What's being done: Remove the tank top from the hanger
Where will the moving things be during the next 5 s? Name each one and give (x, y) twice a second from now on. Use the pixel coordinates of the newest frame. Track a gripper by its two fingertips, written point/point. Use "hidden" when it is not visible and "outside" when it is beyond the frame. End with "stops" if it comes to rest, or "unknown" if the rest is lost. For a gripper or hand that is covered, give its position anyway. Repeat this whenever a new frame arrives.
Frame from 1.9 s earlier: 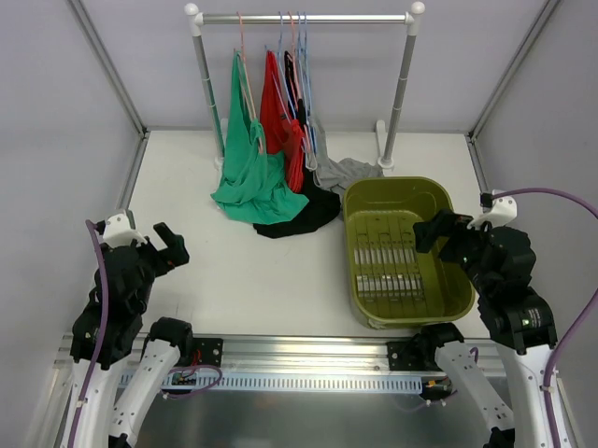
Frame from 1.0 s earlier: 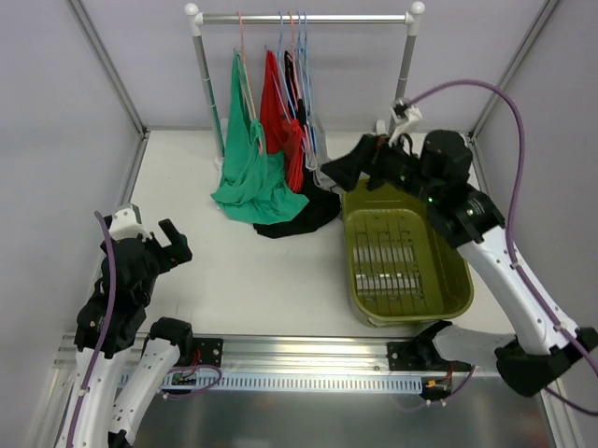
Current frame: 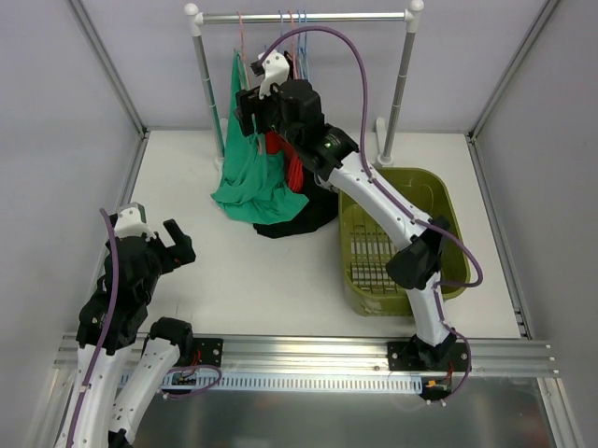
green tank top: (253, 168) (253, 168) (252, 167) (248, 165) (248, 162) (251, 165) (251, 161) (254, 163) (259, 173) (271, 186) (288, 205)
pink hanger: (248, 90) (246, 90) (239, 90) (238, 88) (244, 81) (252, 86) (255, 85) (265, 95) (270, 116) (288, 137) (311, 164)
red tank top: (281, 131) (281, 131) (281, 131) (281, 131) (281, 131) (281, 131) (281, 131) (281, 131) (279, 135) (277, 140) (277, 142)
robot's left gripper: (152, 248)/(188, 237) (152, 248)/(188, 237) (151, 249)/(188, 237) (151, 249)/(188, 238) (151, 249)/(187, 238) (151, 249)/(187, 238) (151, 249)/(187, 238) (151, 249)/(187, 238) (151, 249)/(187, 238) (150, 249)/(186, 238) (148, 224)/(186, 216)
robot's right gripper: (237, 111)/(261, 100) (238, 112)/(256, 104) (246, 105)/(247, 105) (252, 103)/(252, 103) (260, 93)/(260, 93) (266, 99)/(266, 99) (273, 100)/(273, 100) (283, 114)/(283, 114) (294, 136)/(294, 136) (327, 166)/(327, 166) (365, 196)/(365, 196)

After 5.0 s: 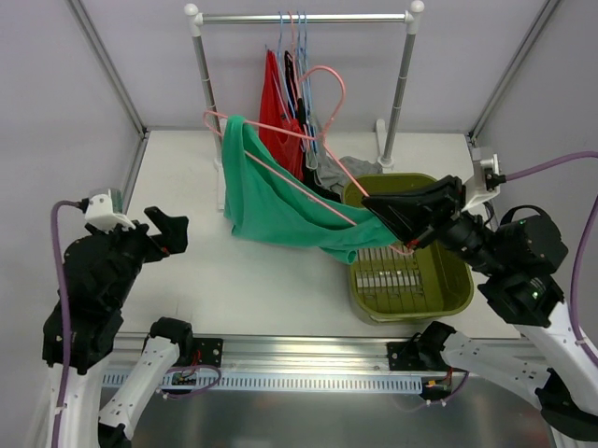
green tank top: (288, 205) (294, 224) (293, 230) (292, 231) (287, 228) (271, 222) (280, 231) (284, 233) (284, 231) (288, 241) (291, 252)
pink hanger: (311, 164) (314, 180) (307, 184) (305, 185) (305, 189) (301, 200) (290, 174) (268, 132) (253, 93) (259, 65) (272, 58)
robot's left gripper: (148, 223)/(186, 216) (198, 168)/(226, 180) (227, 168)/(243, 178) (220, 161)/(242, 172) (232, 162)/(232, 162) (158, 153)/(159, 153) (195, 170)/(195, 170) (257, 221)/(258, 221) (292, 265)/(293, 265) (299, 289)/(300, 290) (279, 291)/(282, 291)
robot's right gripper: (366, 196)/(366, 196) (368, 212)/(368, 212) (355, 206)/(355, 205) (352, 206)/(352, 206) (354, 209)/(354, 208) (363, 224)/(363, 224) (357, 215)/(357, 215) (316, 176)/(316, 176) (294, 147)/(294, 147) (293, 128)/(293, 128) (321, 116)/(321, 116)

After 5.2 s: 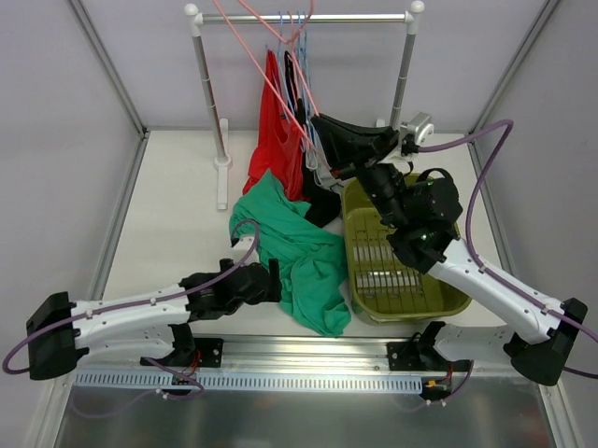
green tank top: (292, 254) (292, 254) (292, 254) (292, 254) (292, 254) (292, 254) (292, 254) (292, 254) (278, 256) (253, 235) (243, 191)
pink hanger: (275, 58) (276, 91) (263, 86) (257, 80) stops
robot's left gripper: (249, 283)/(280, 285) (222, 268)/(257, 268) (198, 260)/(236, 266) (190, 261)/(227, 266) (188, 261)/(225, 266) (194, 261)/(232, 262) (254, 246)/(290, 250) (291, 260)/(322, 267) (269, 280)/(271, 280) (239, 217)/(240, 217) (223, 109)/(225, 110)
robot's right gripper: (315, 115)/(316, 115) (295, 126)/(295, 125) (264, 95)/(264, 95) (262, 92)/(262, 92) (250, 110)/(270, 109) (273, 137)/(309, 132) (348, 200)/(378, 185) (422, 263)/(445, 237) (420, 272)/(445, 244) (405, 261)/(434, 237) (407, 232)/(445, 222)

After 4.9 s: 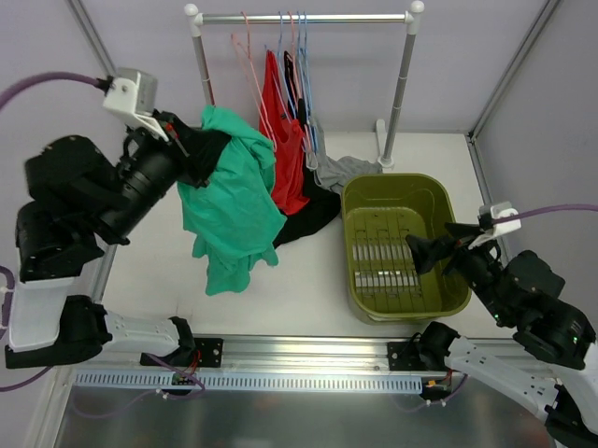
green tank top: (232, 197) (315, 156) (413, 184) (393, 223) (392, 250) stops
red tank top: (276, 152) (276, 152) (276, 152) (276, 152) (276, 152) (276, 152) (276, 152) (277, 154) (271, 146) (275, 151) (261, 181)
blue hanger: (284, 90) (284, 90) (284, 90) (284, 90) (284, 90) (284, 90) (284, 90) (285, 90) (262, 74) (271, 90) (238, 132)
robot's left gripper: (225, 131)/(227, 131) (319, 95)/(321, 97) (430, 127)/(431, 128) (417, 158)/(444, 185) (353, 105)/(397, 126) (275, 82)/(295, 81) (278, 89)/(294, 87) (289, 98)/(289, 98) (270, 83)/(271, 83) (277, 100)/(278, 100) (253, 161)/(254, 161)
robot's right gripper: (409, 235)/(446, 223) (439, 230)/(479, 229) (503, 249)/(537, 250) (509, 256)/(540, 254) (461, 242)/(500, 240) (417, 245)/(455, 235) (414, 248)/(450, 237) (409, 249)/(445, 236) (405, 248)/(441, 234) (408, 249)/(443, 235) (412, 251)/(447, 236)

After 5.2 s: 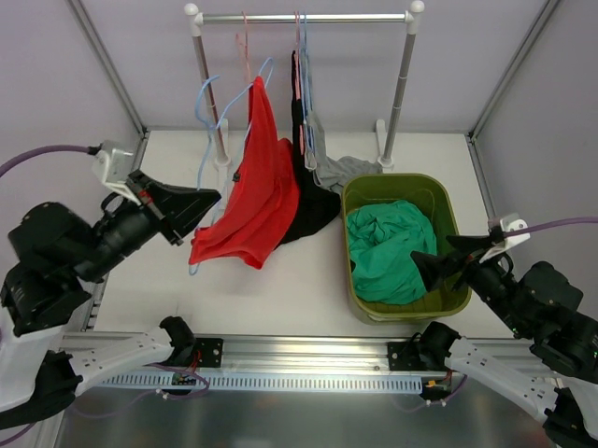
red tank top: (255, 195) (241, 212) (254, 241) (268, 271) (267, 272) (270, 267) (274, 262) (271, 264) stops
blue hanger: (223, 151) (208, 162) (226, 198) (261, 251) (260, 258) (259, 258) (261, 227) (263, 150) (253, 98) (248, 124) (258, 118)
black tank top: (299, 190) (301, 183) (303, 171) (302, 164) stops
robot's left gripper: (218, 191)/(219, 191) (202, 229)/(202, 230) (209, 247)/(209, 248) (238, 287)/(238, 288) (248, 288)/(248, 289) (249, 288)/(249, 289) (237, 280)/(237, 281) (270, 192)/(271, 192) (253, 152)/(254, 152) (260, 163)/(261, 163) (266, 135)/(266, 135)
robot's right gripper: (414, 251)/(448, 236) (414, 249)/(449, 235) (395, 251)/(427, 233) (330, 254)/(351, 234) (300, 231)/(305, 226) (332, 204)/(332, 204) (335, 202)/(335, 202) (319, 247)/(319, 247) (309, 272)/(309, 272) (289, 279)/(312, 263) (291, 274)/(313, 258)

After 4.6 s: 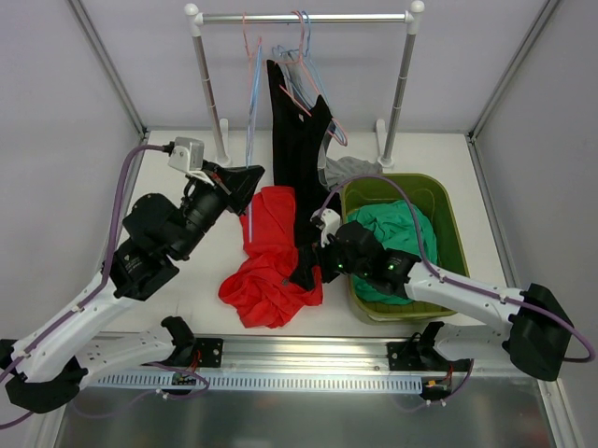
red tank top: (270, 264) (270, 264) (270, 264) (270, 264) (270, 264) (270, 264) (268, 264) (264, 265) (253, 271) (257, 234) (325, 168)
blue hanger: (252, 135) (259, 114) (263, 82) (259, 82) stops
black tank top: (302, 164) (302, 164) (302, 164) (302, 164) (302, 164) (302, 164) (302, 164) (302, 164) (299, 166) (295, 171) (291, 178)
robot's left gripper: (261, 166)/(262, 166) (267, 130)/(268, 130) (272, 94)/(273, 93) (268, 90)/(268, 89) (249, 113)/(272, 98) (215, 159)/(238, 155) (181, 212)/(209, 219) (173, 244)/(207, 244) (140, 251)/(175, 243) (126, 259)/(159, 243) (121, 261)/(154, 244)
robot's right gripper: (290, 278)/(312, 263) (292, 274)/(314, 258) (292, 282)/(312, 265) (293, 288)/(311, 267) (278, 283)/(297, 259) (269, 283)/(283, 254) (267, 286)/(277, 257) (261, 281)/(261, 281) (246, 271)/(247, 270) (246, 213)/(247, 212) (333, 106)/(335, 104)

